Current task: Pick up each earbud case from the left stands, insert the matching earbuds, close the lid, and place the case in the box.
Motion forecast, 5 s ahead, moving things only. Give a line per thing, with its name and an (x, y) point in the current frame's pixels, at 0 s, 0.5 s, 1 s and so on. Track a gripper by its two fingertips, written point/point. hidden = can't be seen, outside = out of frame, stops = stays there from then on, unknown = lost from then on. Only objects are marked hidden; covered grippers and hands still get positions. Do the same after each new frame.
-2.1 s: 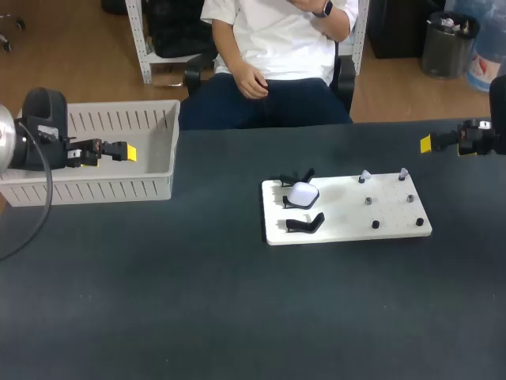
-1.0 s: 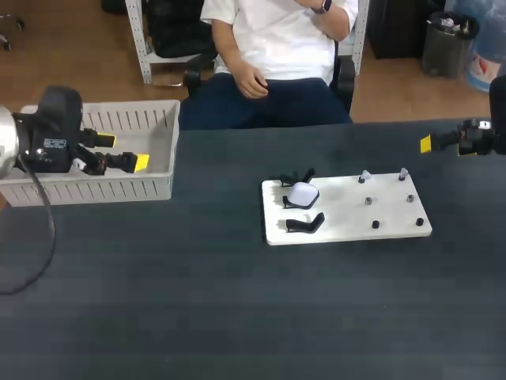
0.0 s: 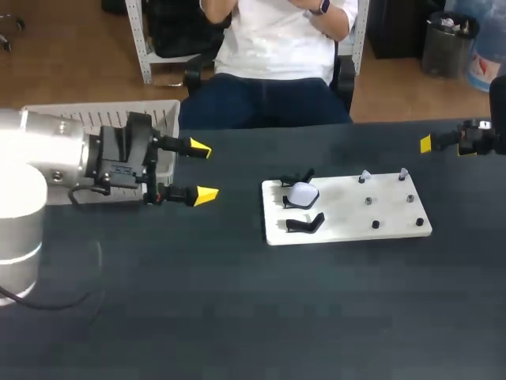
robot's left gripper: (209, 153)/(215, 191) (237, 166)/(247, 204) (238, 166)/(248, 203) (247, 172)/(253, 209) (268, 177)/(273, 212) (281, 178)/(287, 212) (287, 181)/(293, 212) (293, 182)/(298, 210) (297, 186)/(300, 207) (301, 189)/(303, 208) (304, 192)/(306, 206)

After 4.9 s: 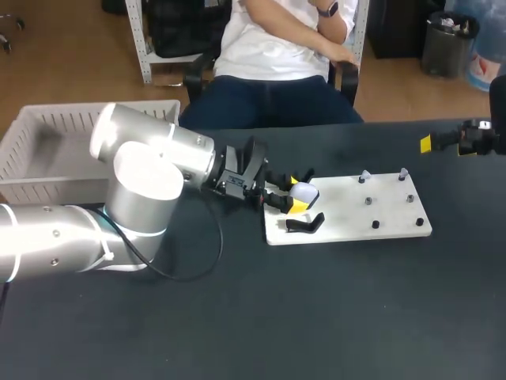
lavender earbud case: (303, 195) (303, 194) (302, 182) (302, 165) (322, 148) (340, 145) (347, 144) (349, 147) (350, 150) (342, 143) (327, 137)
robot's left gripper: (304, 191)/(306, 206) (305, 194)/(306, 203) (303, 191)/(304, 199) (302, 166)/(303, 175) (322, 148)/(324, 158) (341, 145)/(343, 154) (349, 143)/(349, 153) (352, 150)/(352, 160) (353, 153)/(353, 164) (345, 145)/(346, 155) (331, 138)/(333, 147)
robot's right gripper: (425, 148)/(460, 151) (425, 148)/(460, 151) (425, 148)/(460, 151) (425, 148)/(460, 151) (397, 159)/(431, 161) (370, 164)/(401, 164) (359, 162)/(388, 161) (361, 156)/(391, 156) (362, 149)/(393, 147) (379, 147)/(411, 136) (397, 155)/(432, 141)

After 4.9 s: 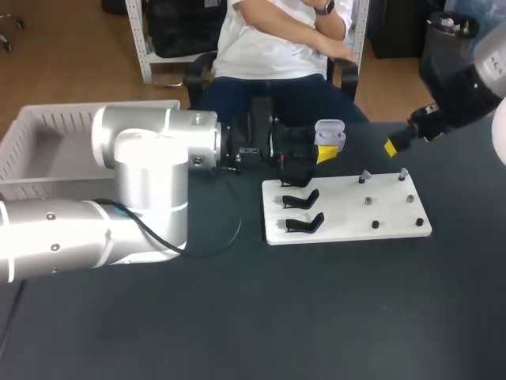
lavender earbud case: (330, 137) (319, 136) stops
lavender earbud: (404, 173) (404, 173) (404, 173) (404, 173) (404, 173) (404, 173) (404, 173) (404, 173) (406, 173) (407, 171) (409, 158)
robot's left gripper: (334, 140)/(336, 149) (324, 139)/(326, 148) stops
robot's right gripper: (392, 151)/(426, 138) (401, 165)/(437, 147) (404, 179)/(441, 160) (389, 194)/(424, 173) (387, 187)/(423, 167) (394, 184)/(425, 167) (401, 179)/(418, 170) (401, 180)/(417, 171) (402, 178)/(412, 173) (403, 177)/(409, 174) (407, 159)/(414, 157)

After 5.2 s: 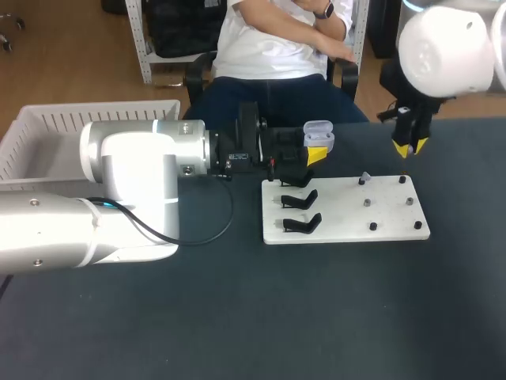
lavender earbud: (410, 150) (409, 150) (404, 149) (399, 147) (394, 146) (365, 134) (337, 122) (328, 126) stops
robot's right gripper: (406, 154)/(413, 152) (405, 154)/(413, 152) (405, 158)/(414, 156) (403, 150)/(413, 152) (392, 148)/(401, 151) (362, 127)/(371, 130) (335, 123)/(345, 125) (326, 127)/(336, 129) stops

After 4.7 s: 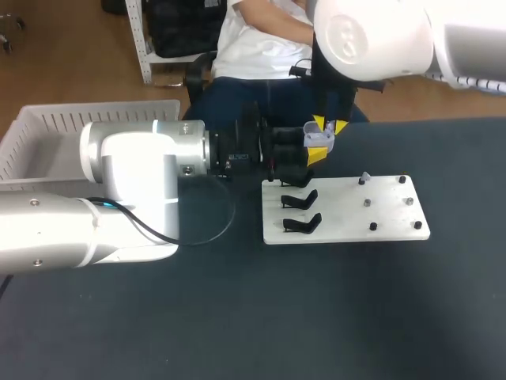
lavender earbud: (330, 127) (329, 127) (328, 129) (327, 130) (326, 132) (326, 135) stops
robot's right gripper: (329, 129)/(338, 131) (328, 129)/(338, 131) (326, 130)/(336, 132) (325, 132)/(334, 134) (324, 135)/(333, 137) (324, 137)/(333, 139) (311, 135)/(339, 138) (329, 138)/(383, 138) (357, 152)/(412, 161) (359, 154)/(413, 164) (377, 164)/(426, 174)

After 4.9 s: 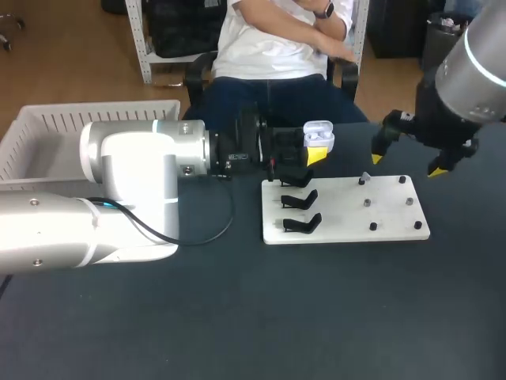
lavender earbud: (365, 177) (365, 177) (365, 177) (365, 177) (365, 177) (365, 177) (366, 177) (370, 172) (373, 166) (377, 160) (367, 150)
robot's right gripper: (379, 161)/(429, 172) (360, 169)/(405, 179) (352, 177)/(391, 189) (356, 177)/(380, 185) (358, 177)/(376, 184) (362, 178)/(373, 182) (363, 178)/(375, 183) (364, 180)/(372, 183) (365, 167)/(373, 169) (374, 161)/(382, 161) (368, 152)/(377, 152)

